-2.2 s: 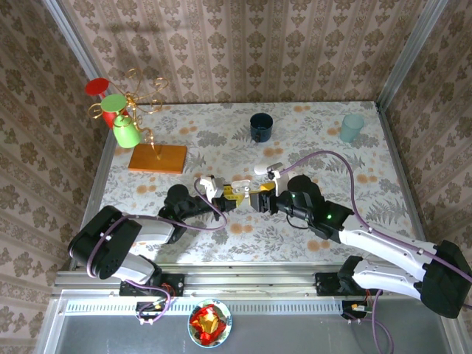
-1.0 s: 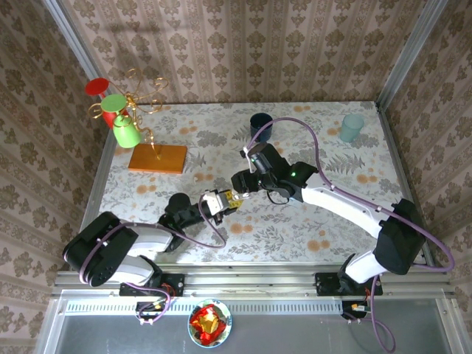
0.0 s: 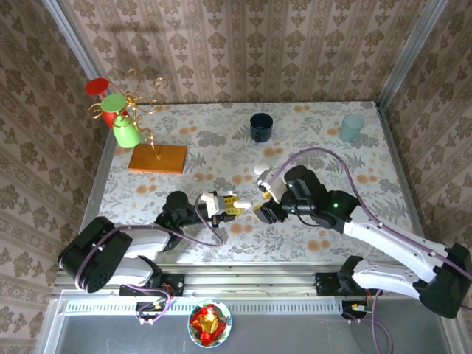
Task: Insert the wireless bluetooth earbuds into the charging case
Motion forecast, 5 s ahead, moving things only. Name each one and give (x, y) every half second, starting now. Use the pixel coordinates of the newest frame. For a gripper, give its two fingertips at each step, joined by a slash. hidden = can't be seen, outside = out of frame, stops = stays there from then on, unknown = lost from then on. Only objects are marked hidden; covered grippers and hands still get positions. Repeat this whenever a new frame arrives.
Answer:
white rectangular charging case: (243, 204) (243, 210) (243, 210) (263, 190) (268, 193) (272, 195) stops
robot's left gripper: (242, 204)/(242, 208) (244, 209)/(244, 214) (244, 210)/(244, 215) (229, 180)/(239, 205) (222, 182)/(235, 206) (220, 182)/(234, 206) (219, 183)/(233, 207) (221, 185)/(234, 209) (223, 187)/(235, 210) (221, 185)/(234, 207) (222, 175)/(239, 194)
robot's right gripper: (254, 209)/(263, 196) (253, 222)/(254, 208) (251, 216)/(251, 210) (263, 193)/(265, 189) (276, 192)/(280, 192) (270, 199)/(281, 199) (271, 171)/(289, 166) (280, 180)/(298, 173) (285, 179)/(300, 174) (286, 181)/(297, 178) (277, 165)/(287, 168)

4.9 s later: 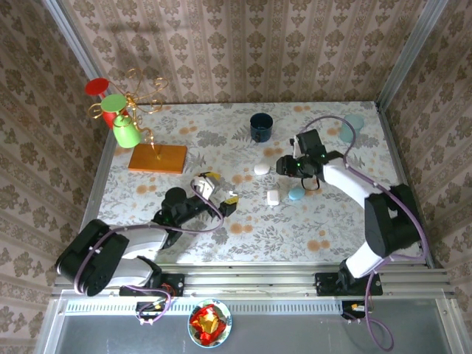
white oval charging case: hidden hidden (261, 160) (255, 165) (255, 171) (249, 197) (247, 203) (244, 199) (242, 196) stops
robot's left gripper: (221, 177)/(238, 196) (236, 167)/(253, 187) (252, 156)/(264, 170) (261, 158)/(266, 164) (260, 170)/(261, 172) (250, 200)/(250, 203) (250, 207)/(250, 210) (245, 197)/(246, 208) (246, 197)/(247, 205) (247, 198)/(248, 202) (248, 197)/(249, 202)
robot's right gripper: (279, 168)/(290, 169) (274, 155)/(281, 160) (263, 156)/(268, 161) (258, 157)/(262, 161) (260, 163)/(269, 165) (256, 198)/(262, 183) (252, 206)/(252, 203) (250, 200)/(250, 197) (247, 197)/(247, 194) (247, 198)/(247, 195) (247, 196)/(249, 186)

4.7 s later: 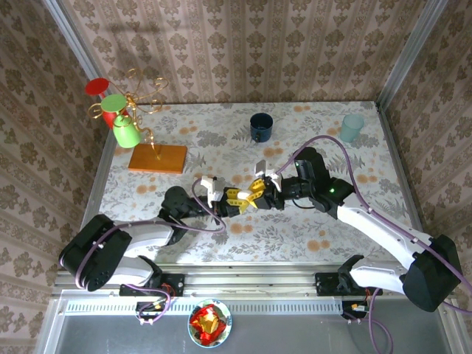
white oval charging case: (243, 195) (243, 193) (233, 187) (200, 171) (191, 173) (188, 174) (187, 175) (190, 178) (191, 180) (201, 181) (218, 183)
white earbud: hidden hidden hidden (233, 194) (233, 194) (233, 194) (233, 194) (233, 194) (235, 196) (235, 189) (234, 177)
robot's left gripper: (248, 197)/(248, 202) (248, 198)/(249, 202) (238, 192)/(240, 196) (200, 171)/(203, 174) (191, 174)/(195, 175) (186, 177)/(190, 179) (188, 179)/(192, 181) (191, 181)/(195, 183) (192, 182)/(196, 184) (200, 184)/(203, 186) (223, 187)/(226, 191)
robot's right gripper: (247, 199)/(248, 192) (247, 190)/(251, 179) (250, 183)/(259, 170) (244, 176)/(257, 170) (228, 191)/(237, 184) (228, 194)/(235, 188) (230, 196)/(236, 190) (230, 194)/(234, 189) (231, 194)/(234, 191) (232, 181)/(236, 179) (237, 170)/(240, 168)

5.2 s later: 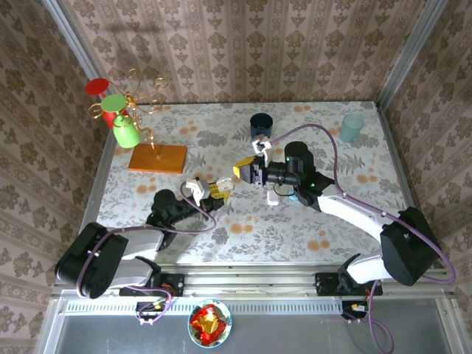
white oval charging case: (224, 184) (226, 181) (225, 180) (225, 179) (223, 177) (217, 172) (168, 163) (159, 166) (149, 170) (144, 172) (145, 172)
white earbud: (234, 172) (227, 178) (227, 178) (226, 178) (226, 178) hidden hidden hidden hidden hidden hidden
robot's left gripper: (227, 188)/(229, 192) (229, 183)/(232, 186) (230, 182)/(232, 185) (229, 181)/(232, 185) (229, 181)/(231, 185) (221, 175)/(223, 178) (173, 165)/(177, 166) (145, 174)/(149, 173) stops
robot's right gripper: (234, 168)/(236, 166) (229, 174)/(231, 171) (229, 175)/(231, 172) (228, 176)/(230, 173) (228, 177)/(232, 171) (232, 169)/(241, 162) (219, 172)/(231, 168) (195, 180)/(207, 174) (190, 176)/(199, 172) (193, 178)/(198, 175) (204, 187)/(208, 183)

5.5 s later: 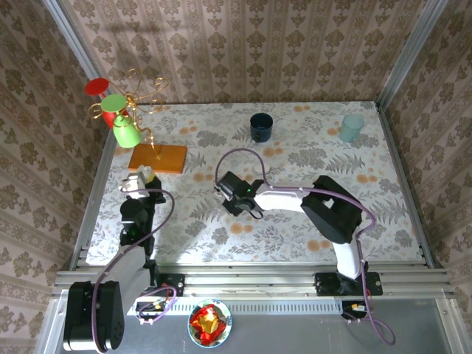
white oval charging case: (146, 173) (146, 172) (145, 172) (145, 172) (147, 173) (165, 173) (163, 174) (160, 176) (160, 176) (160, 176) (165, 176)
white earbud: (219, 195) hidden hidden hidden hidden hidden hidden (257, 218) (257, 218) (257, 218) hidden
robot's left gripper: (148, 175)/(152, 174) (149, 175)/(153, 174) (147, 174)/(152, 173) (148, 175)/(152, 174) (150, 174)/(154, 174) (168, 176)/(173, 176) (177, 179)/(181, 180) (163, 178)/(167, 178) stops
robot's right gripper: (230, 205)/(235, 201) (226, 203)/(236, 196) (210, 195)/(218, 188) (214, 197)/(219, 193) (219, 199)/(223, 195) (249, 215)/(253, 211) (252, 215)/(262, 207) (250, 212)/(257, 203) (254, 219)/(259, 211) (255, 220)/(258, 214) (254, 214)/(257, 210)

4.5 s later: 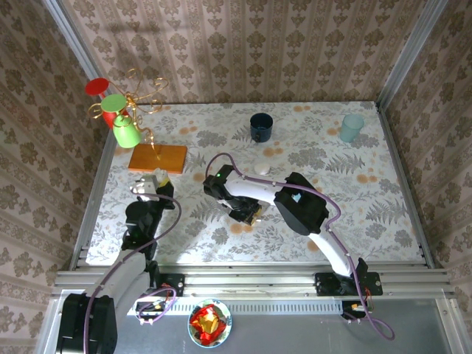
white oval charging case: (160, 176) (165, 176) (176, 178) (205, 179) (224, 175) (230, 173) stops
white earbud: (257, 218) hidden hidden (238, 176) (236, 175) (233, 175) stops
robot's left gripper: (163, 178)/(167, 178) (166, 180)/(170, 180) (177, 180)/(181, 181) (210, 179)/(213, 182) (230, 177)/(233, 180) stops
robot's right gripper: (255, 220)/(258, 214) (254, 215)/(257, 210) (253, 194)/(258, 192) (243, 178)/(247, 176) (238, 170)/(241, 169) (235, 170)/(238, 170) (234, 173)/(238, 173) (233, 175)/(240, 174) (231, 179)/(236, 177) (228, 179)/(233, 177) (239, 172)/(248, 170)

